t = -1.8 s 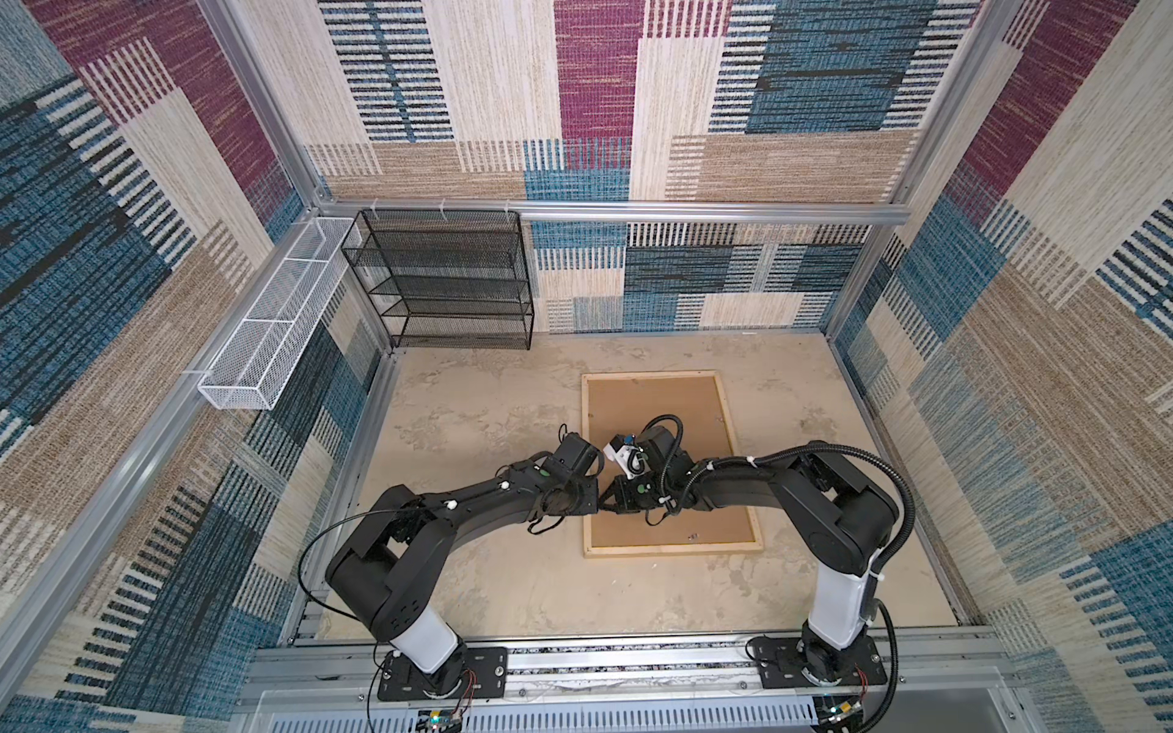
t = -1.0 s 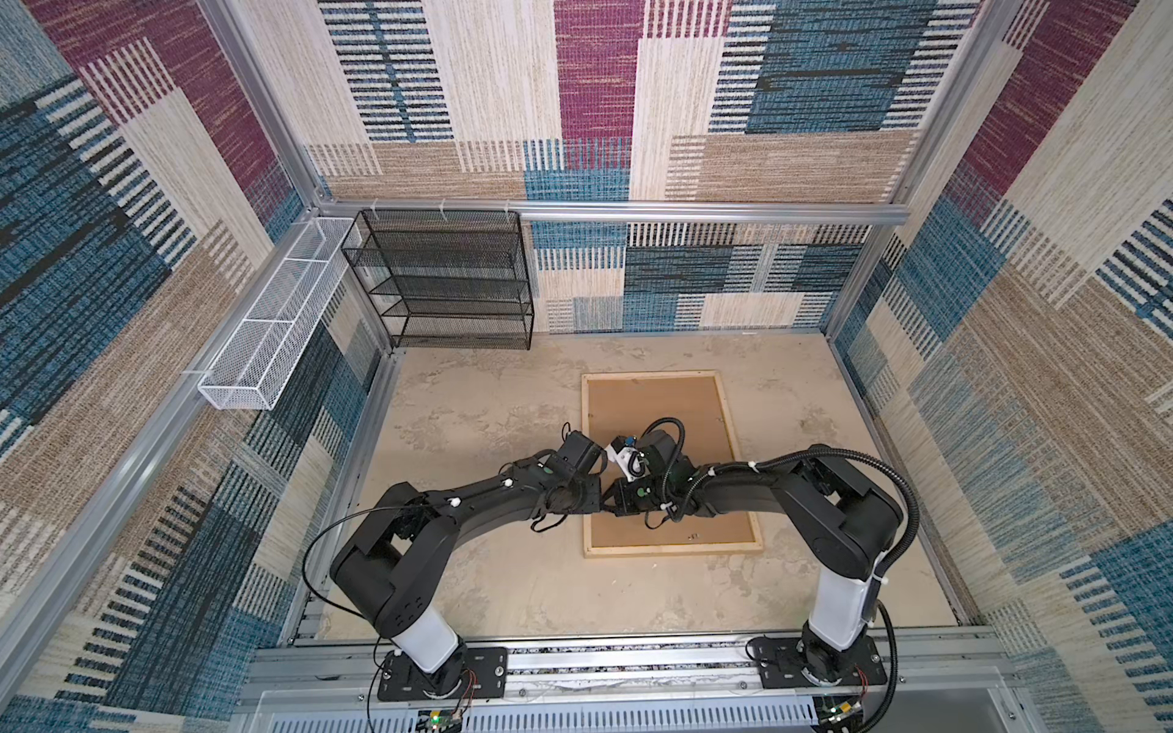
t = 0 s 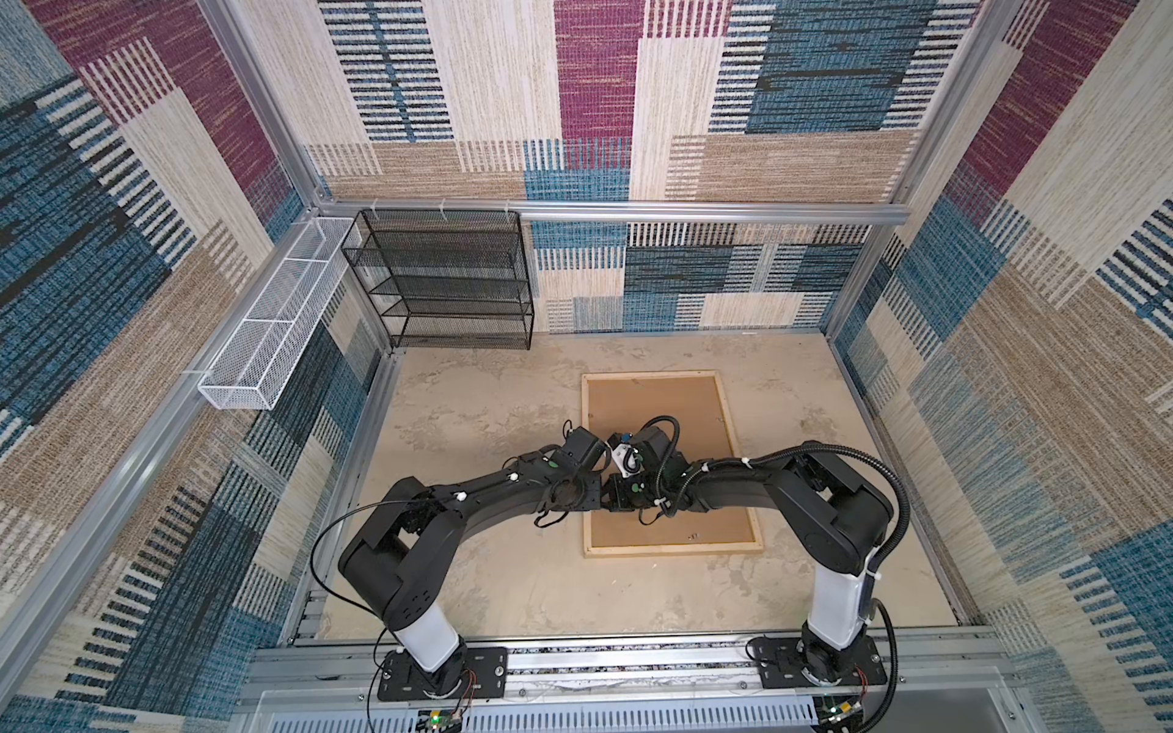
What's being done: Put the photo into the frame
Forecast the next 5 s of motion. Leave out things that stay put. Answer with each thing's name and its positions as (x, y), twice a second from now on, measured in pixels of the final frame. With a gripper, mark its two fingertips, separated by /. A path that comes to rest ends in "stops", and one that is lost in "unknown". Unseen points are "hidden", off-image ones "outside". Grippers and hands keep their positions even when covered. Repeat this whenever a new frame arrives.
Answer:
wooden picture frame: (662, 458) (662, 458) (662, 458) (658, 456) (662, 454) (662, 454) (665, 454) (682, 456) (699, 458) stops
robot's left gripper: (585, 498)/(588, 498) (583, 495)/(588, 495) (584, 491)/(586, 491) (577, 497)/(579, 497) (577, 495)/(584, 495) (583, 497)/(594, 497) (585, 498)/(593, 498) (601, 478)/(607, 480) (602, 455)/(611, 459) (597, 476)/(605, 479) (597, 527)/(604, 528)
robot's right gripper: (594, 502)/(594, 502) (595, 507)/(595, 507) (595, 502)/(595, 502) (592, 497)/(593, 497) (596, 495)/(596, 495) (606, 474)/(619, 475) (618, 462)/(636, 463) (641, 424)/(660, 426) (658, 391)/(680, 394) (700, 363)/(727, 369) (714, 362)/(738, 369)

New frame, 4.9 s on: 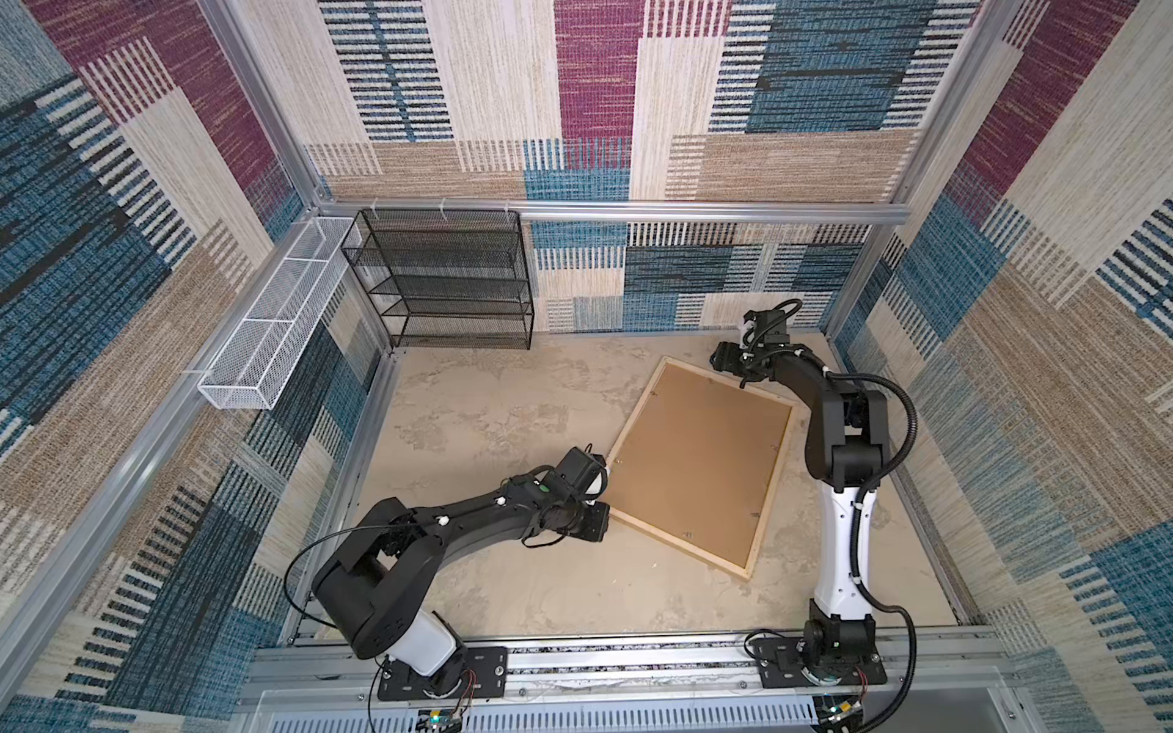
wooden picture frame: (700, 458) (706, 454) (697, 431) (699, 430) (698, 431) (687, 442) (680, 453) stops
robot's left gripper: (599, 526)/(606, 528) (594, 506)/(601, 506) (580, 436)/(586, 435) (572, 434)/(581, 433) (605, 467)/(617, 466) (598, 471)/(610, 470) (565, 470)/(577, 469) (573, 473)/(579, 473) stops
robot's right gripper: (712, 359)/(737, 366) (728, 372)/(752, 380) (743, 402)/(767, 412) (761, 379)/(788, 391) (763, 373)/(789, 383) (769, 407)/(793, 419) (759, 433)/(784, 447) (688, 432)/(697, 435) (609, 474)/(610, 474) (587, 483)/(587, 483) (592, 485)/(593, 485)

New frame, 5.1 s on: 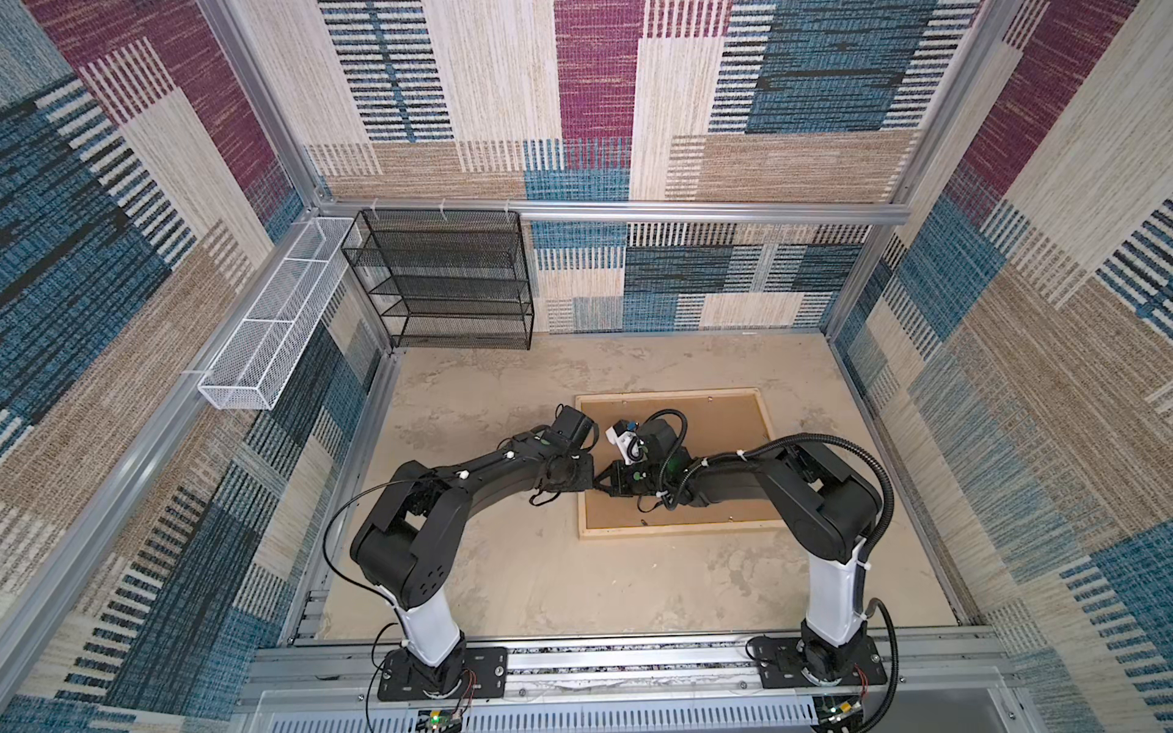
wooden picture frame: (680, 460) (680, 460) (678, 458) (678, 458) (678, 458) (678, 458) (678, 458) (678, 458) (678, 458) (673, 459) (632, 458)
robot's left gripper: (577, 480)/(583, 480) (578, 478)/(582, 478) (577, 475)/(580, 475) (577, 476)/(579, 476) (577, 475)/(579, 475) (577, 475)/(580, 474) (577, 473)/(580, 473) (576, 476)/(586, 476) (575, 476)/(584, 476) (572, 475)/(579, 475) (520, 476)/(527, 475)
robot's right gripper: (593, 485)/(593, 485) (587, 480)/(587, 480) (586, 477)/(587, 477) (586, 478)/(587, 479) (586, 474)/(587, 474) (586, 472)/(586, 472) (589, 468)/(590, 468) (622, 448)/(623, 448) (688, 407)/(715, 414) (717, 405)/(749, 414) (727, 421)/(755, 426)

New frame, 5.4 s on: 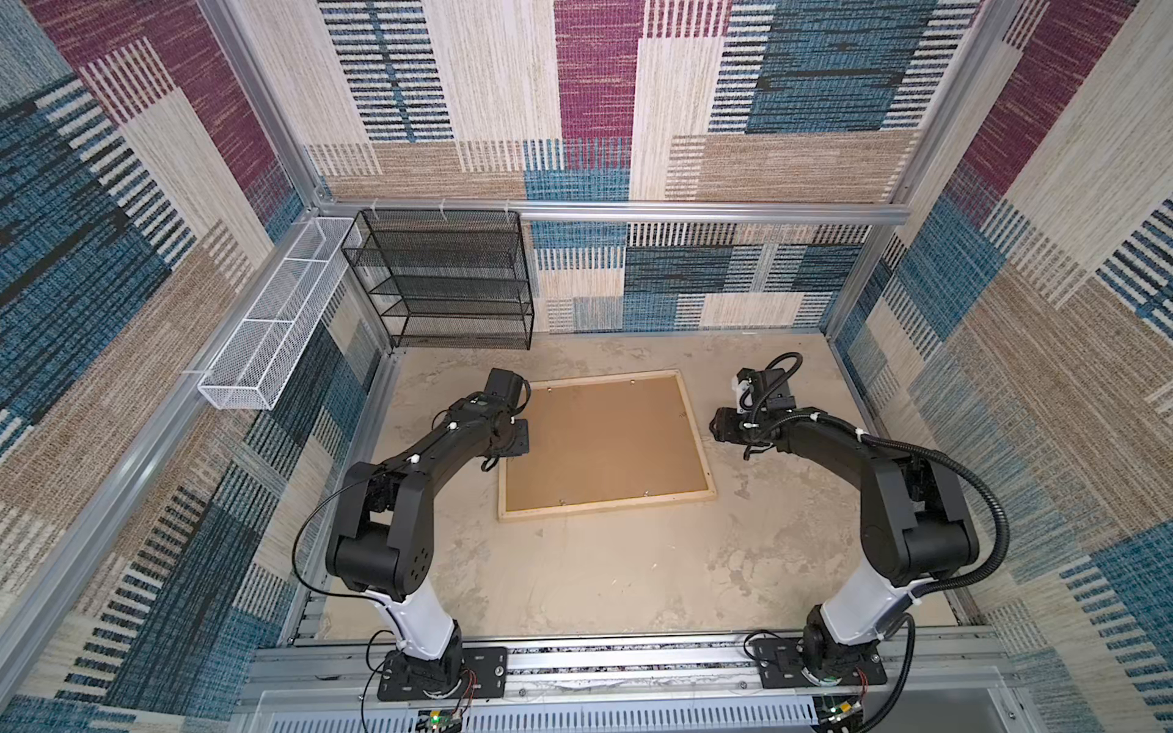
robot's left gripper: (501, 446)/(513, 445) (513, 441)/(528, 441) (543, 447)/(558, 450) (561, 457)/(577, 462) (580, 472)/(596, 480) (610, 501)/(630, 520) (639, 507)/(650, 526) (649, 499)/(654, 514) (647, 490)/(650, 500) stops
robot's right gripper: (711, 427)/(733, 430) (687, 430)/(703, 430) (693, 436)/(702, 435) (694, 435)/(700, 434) (696, 430)/(701, 430) stops

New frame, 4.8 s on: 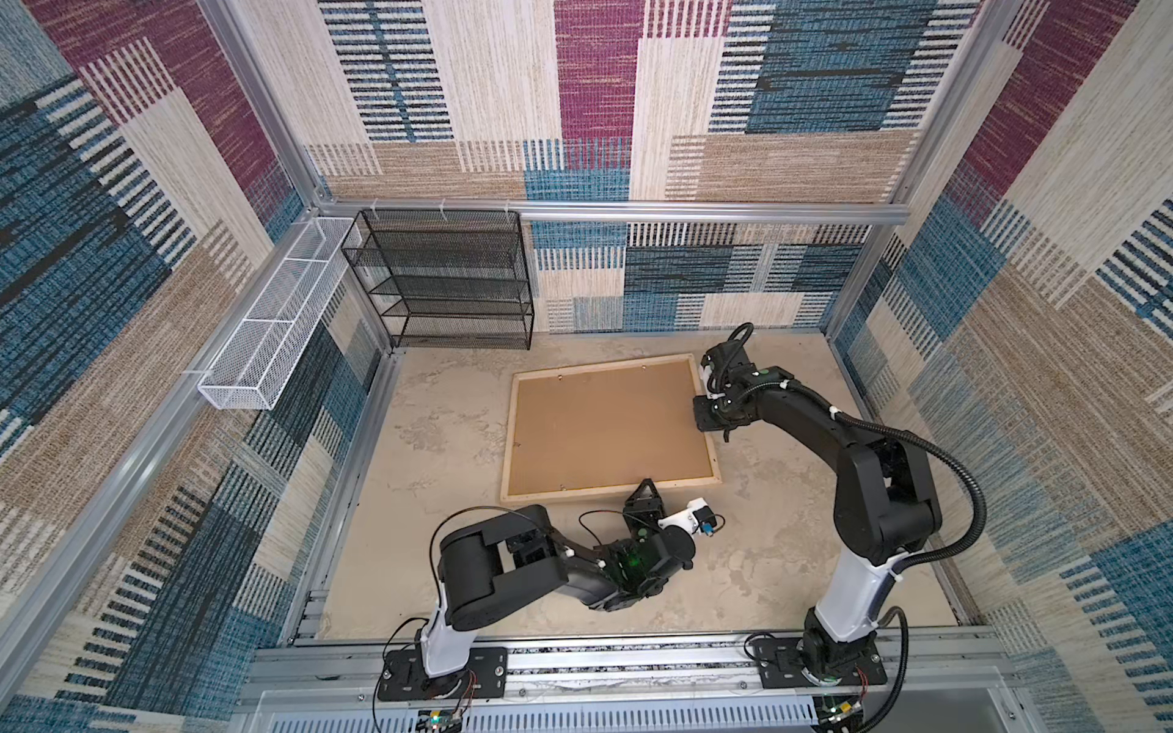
wooden picture frame: (607, 427) (607, 431) (607, 432) (607, 429) (607, 424) (607, 419) (595, 424) (600, 409) (606, 401) (609, 394) (613, 389)
robot's left gripper: (648, 480)/(653, 495) (641, 487)/(646, 503) (630, 474)/(635, 489) (632, 475)/(634, 482) (637, 466)/(638, 474) (643, 445)/(645, 454) (639, 432)/(642, 442) (646, 403)/(651, 414) (639, 385)/(647, 394) (633, 370)/(643, 379) (650, 340)/(662, 347)
robot's right gripper: (701, 421)/(707, 421) (702, 424)/(708, 423) (702, 425)/(708, 425) (701, 421)/(707, 421) (720, 403)/(742, 402) (766, 386)/(795, 392) (764, 389)/(792, 395) (761, 392)/(788, 399) stops

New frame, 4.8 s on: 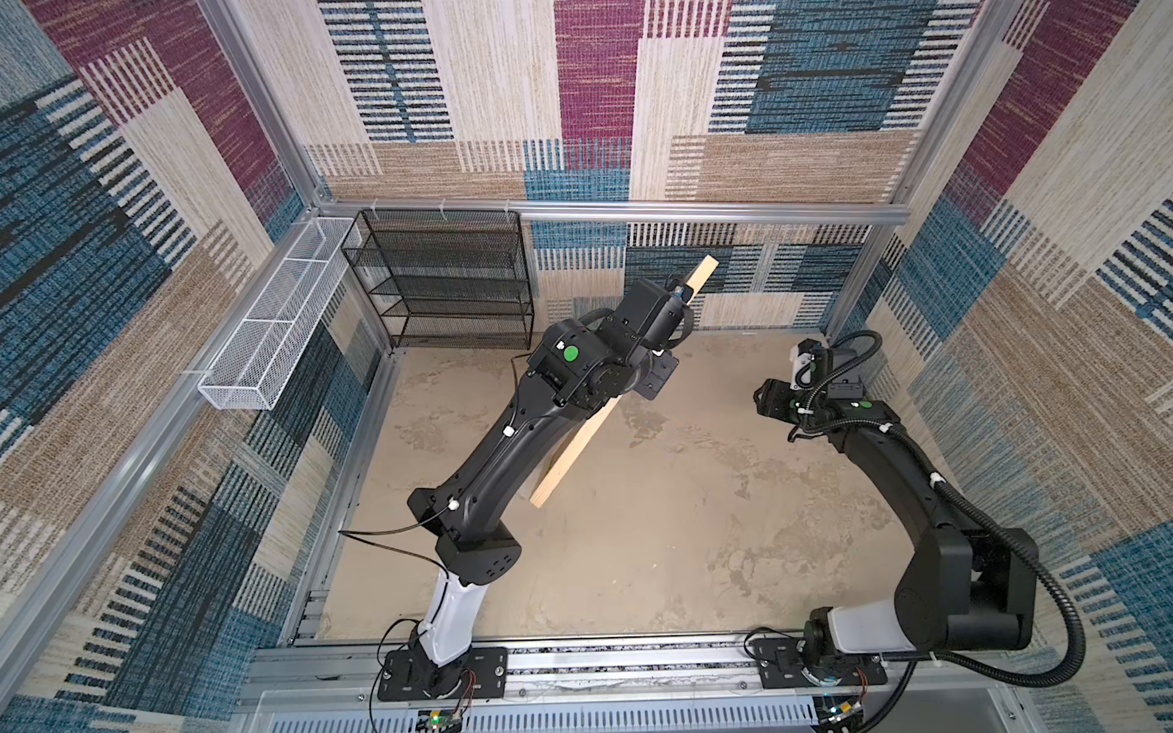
wooden picture frame: (610, 390) (618, 388) (626, 386) (628, 389) (623, 399) (618, 410) (626, 423) (642, 438) (658, 453) (661, 456) (663, 464)
robot's left gripper: (642, 349)/(653, 357) (657, 331)/(669, 337) (638, 323)/(650, 326) (625, 322)/(637, 323) (603, 316)/(614, 315) (588, 336)/(598, 333) (586, 361)/(596, 358) (585, 391)/(595, 386) (586, 416)/(602, 410) (588, 416)/(606, 408) (583, 432)/(601, 424)
robot's right gripper: (756, 395)/(783, 402) (756, 394)/(783, 401) (756, 393)/(783, 401) (753, 396)/(781, 404) (752, 399)/(778, 406) (750, 400)/(777, 407) (741, 416)/(767, 424) (730, 431)/(754, 441) (726, 436)/(751, 446) stops

